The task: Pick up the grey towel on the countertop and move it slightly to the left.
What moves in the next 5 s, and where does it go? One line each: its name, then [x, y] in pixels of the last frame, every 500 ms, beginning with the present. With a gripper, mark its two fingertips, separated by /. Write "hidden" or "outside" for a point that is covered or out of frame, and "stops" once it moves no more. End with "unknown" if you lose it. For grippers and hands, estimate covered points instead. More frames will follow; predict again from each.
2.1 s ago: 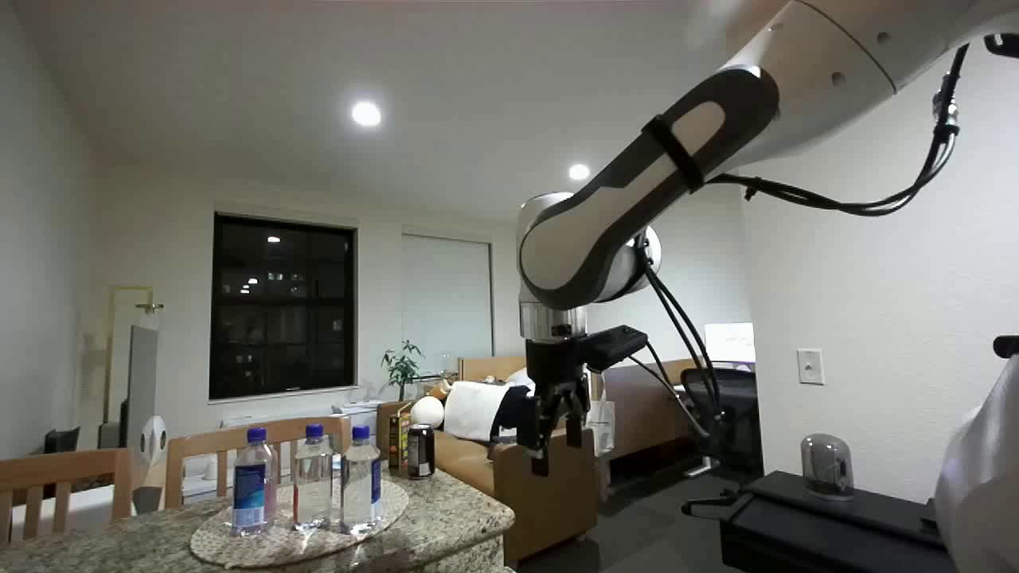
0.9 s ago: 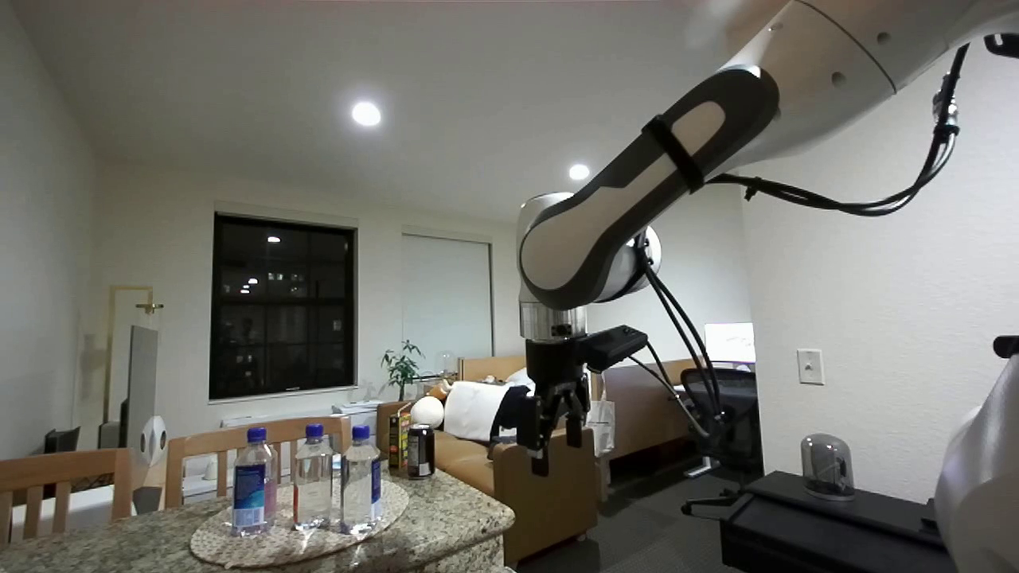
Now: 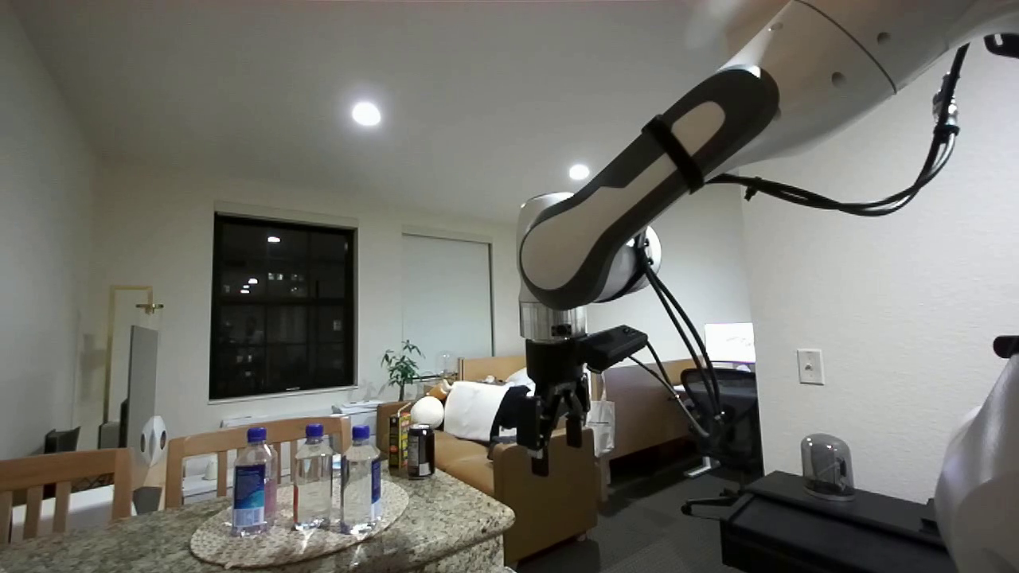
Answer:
gripper: [574, 448]/[542, 474] [574, 448]/[542, 474] [574, 448]/[542, 474] [574, 448]/[542, 474] [574, 448]/[542, 474] [556, 458]/[521, 482] [534, 506]/[493, 530] [538, 526]/[497, 552] [555, 534]/[515, 559] [591, 568]/outside outside

